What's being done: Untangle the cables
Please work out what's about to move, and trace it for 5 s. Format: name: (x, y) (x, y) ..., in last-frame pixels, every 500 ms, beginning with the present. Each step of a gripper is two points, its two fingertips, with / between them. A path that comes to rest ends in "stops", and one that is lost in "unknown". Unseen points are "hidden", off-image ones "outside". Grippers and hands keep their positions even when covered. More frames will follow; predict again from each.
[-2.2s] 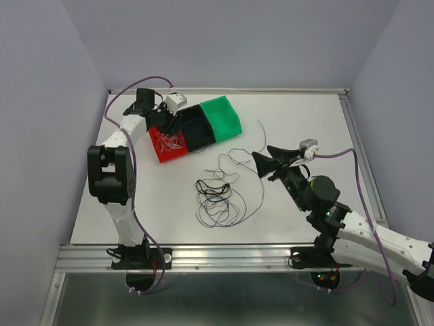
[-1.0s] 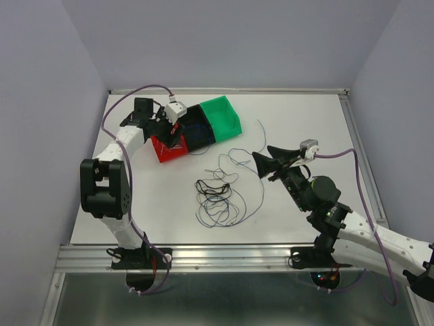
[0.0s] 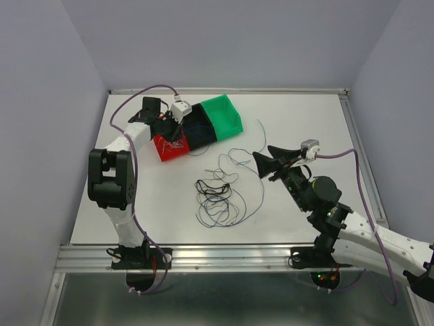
thin blue cable: (195, 135) (193, 127) (197, 117) (200, 111) (204, 117) (206, 123) stops
robot's left gripper: (183, 137)/(183, 137) (181, 121)/(181, 121) (192, 107)/(192, 107) (193, 94)/(193, 94) (195, 106)/(195, 106) (191, 123)/(191, 123) (199, 130)/(199, 130) (198, 134)/(199, 135) (192, 122)/(198, 130) (188, 114)/(195, 125) (186, 112)/(195, 121)
robot's right gripper: (252, 152)/(265, 146) (252, 152)/(265, 146) (252, 152)/(265, 146) (252, 152)/(265, 146) (252, 152)/(265, 146) (252, 152)/(265, 146) (252, 152)/(265, 146) (252, 152)/(265, 146) (251, 152)/(265, 146) (234, 156)/(250, 150) (211, 124)/(223, 124)

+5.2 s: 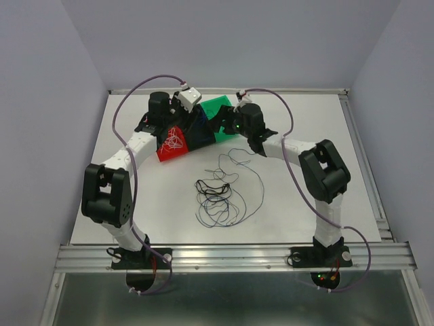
thin blue cable: (205, 122) (205, 122) (205, 122) (204, 121) (194, 114) (188, 114) (189, 118) (189, 121) (190, 124) stops
robot's left gripper: (188, 109)/(198, 118) (186, 116)/(196, 124) (184, 118)/(194, 126) (180, 118)/(190, 125) (176, 117)/(186, 124) (167, 114)/(175, 118) (164, 113)/(173, 117) (165, 113)/(173, 117) (166, 115)/(174, 119) stops
robot's right gripper: (207, 123)/(221, 123) (217, 119)/(226, 117) (218, 124)/(224, 122) (214, 120)/(214, 120) (200, 120)/(200, 120) (193, 104)/(193, 104) (187, 102)/(187, 102) (193, 119)/(193, 119) (196, 131)/(196, 131) (191, 126)/(195, 125) (194, 117)/(208, 112)

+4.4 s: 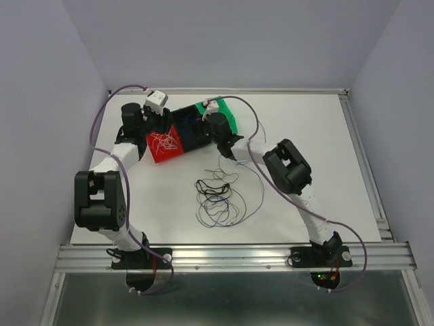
thin blue cable: (233, 188) (233, 188) (233, 188) (233, 188) (233, 188) (233, 188) (229, 172) (225, 153) (222, 141) (217, 130) (211, 134)
robot's left gripper: (166, 115)/(174, 119) (166, 115)/(175, 119) (181, 120)/(190, 127) (188, 123)/(196, 132) (188, 123)/(196, 132) (189, 124)/(197, 133) (198, 130)/(205, 140) (213, 124)/(219, 142) (215, 137)/(220, 154) (180, 117)/(194, 131) (188, 119)/(198, 141)
robot's right gripper: (192, 127)/(195, 126) (190, 118)/(203, 114) (230, 154)/(247, 149) (248, 183)/(266, 178) (256, 189)/(268, 188) (262, 184)/(262, 184) (255, 122)/(255, 122) (247, 86)/(247, 86) (234, 70)/(234, 70) (229, 60)/(229, 60) (223, 66)/(223, 66)

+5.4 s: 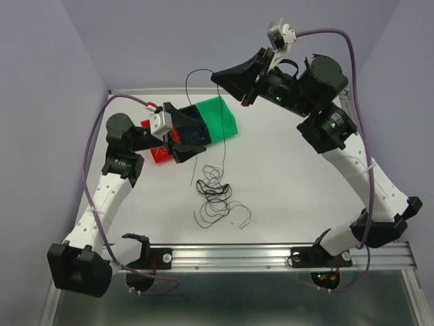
thin blue cable: (208, 139) (203, 139) (211, 131) (219, 123) (228, 115) (227, 119) (225, 123) (223, 128) (213, 128) (203, 128) (192, 122)
thin grey cable: (219, 194) (219, 194) (220, 193) (222, 192) (223, 191) (219, 184) (214, 178) (212, 174) stops
robot's left gripper: (202, 123)/(207, 147) (224, 128)/(226, 153) (235, 146)/(236, 156) (234, 156)/(235, 160) (234, 157)/(234, 157) (229, 89)/(229, 89) (221, 75)/(221, 75) (223, 85)/(223, 85) (221, 107)/(221, 107) (198, 101)/(198, 101) (174, 95)/(174, 95)
robot's right gripper: (213, 73)/(213, 73) (207, 76)/(207, 76) (217, 66)/(217, 66) (235, 50)/(235, 50) (243, 40)/(243, 40) (253, 25)/(254, 25) (262, 127)/(280, 114) (239, 171)/(254, 157) (242, 172)/(258, 160) (231, 168)/(247, 154) (229, 167)/(245, 153)

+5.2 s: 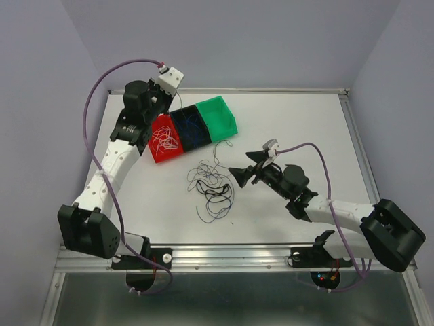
thin blue cable: (188, 120) (184, 115) (180, 111) (176, 107) (180, 111) (187, 118) (192, 123) (196, 125) (200, 126) (197, 127) (195, 128)
robot's left gripper: (170, 90)/(170, 90) (166, 80)/(166, 80) (158, 73)/(158, 73) (151, 68)/(151, 68) (158, 81)/(158, 81) (175, 89)/(175, 89) (187, 101)/(187, 101) (194, 117)/(194, 117) (192, 123)/(192, 123) (191, 127)/(191, 127) (191, 127)/(191, 127)
robot's right gripper: (229, 167)/(245, 153) (230, 165)/(246, 151) (231, 164)/(247, 150) (231, 166)/(248, 152) (232, 166)/(248, 152) (215, 154)/(229, 143) (210, 136)/(222, 128) (222, 142)/(231, 137) (223, 140)/(230, 137) (205, 121)/(210, 119) (204, 122)/(210, 121)

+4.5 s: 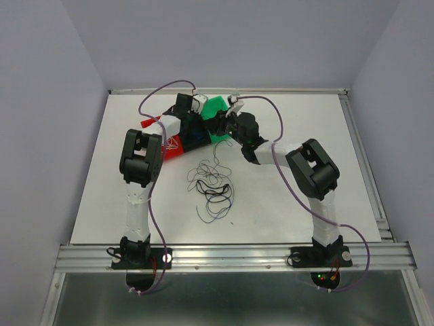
thin blue cable: (197, 127) (195, 128) (193, 130) (193, 131) (192, 131) (190, 130) stops
robot's left gripper: (191, 127)/(191, 127) (191, 127)/(191, 127) (190, 127)/(190, 127) (190, 127)/(190, 127) (190, 129)/(190, 129) (186, 124)/(187, 125) (179, 115)/(186, 118) (180, 114)/(187, 117) (168, 113)/(176, 117) (165, 118)/(173, 123) (174, 133)/(183, 142)
robot's right gripper: (205, 121)/(210, 119) (204, 122)/(210, 121) (204, 121)/(214, 119) (206, 116)/(214, 114) (208, 120)/(208, 120) (200, 121)/(200, 121) (189, 127)/(189, 127) (191, 128)/(191, 128) (190, 129)/(194, 128) (186, 113)/(198, 110) (212, 155)/(228, 147)

